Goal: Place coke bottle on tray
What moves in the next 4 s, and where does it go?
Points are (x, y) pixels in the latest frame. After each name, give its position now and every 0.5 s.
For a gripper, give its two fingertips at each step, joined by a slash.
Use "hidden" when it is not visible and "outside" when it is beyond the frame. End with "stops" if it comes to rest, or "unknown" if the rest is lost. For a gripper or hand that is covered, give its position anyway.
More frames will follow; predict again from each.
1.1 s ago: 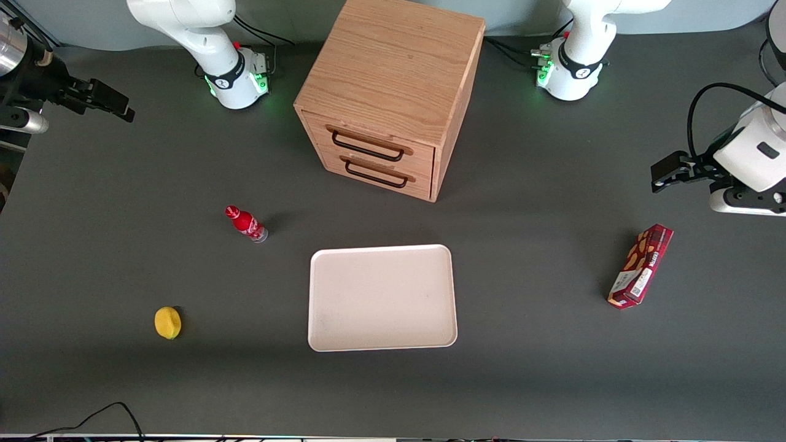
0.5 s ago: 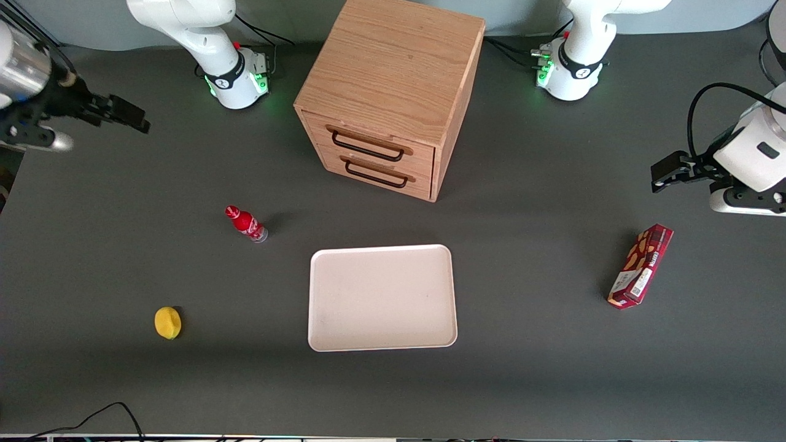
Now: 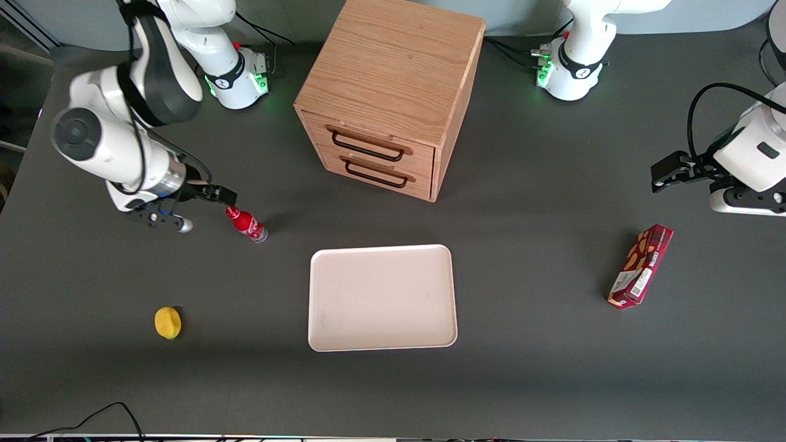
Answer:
red coke bottle: (247, 225) (247, 225) (244, 224) (227, 220) (219, 228) (281, 276) (323, 318) stops
gripper: (199, 196)/(234, 203) (217, 209)/(249, 215) (229, 213)/(242, 215) (214, 207)/(227, 210) (175, 196)/(190, 200) (278, 277)/(289, 285) (308, 303)/(322, 314) (291, 288)/(322, 311) (183, 186)/(232, 198)

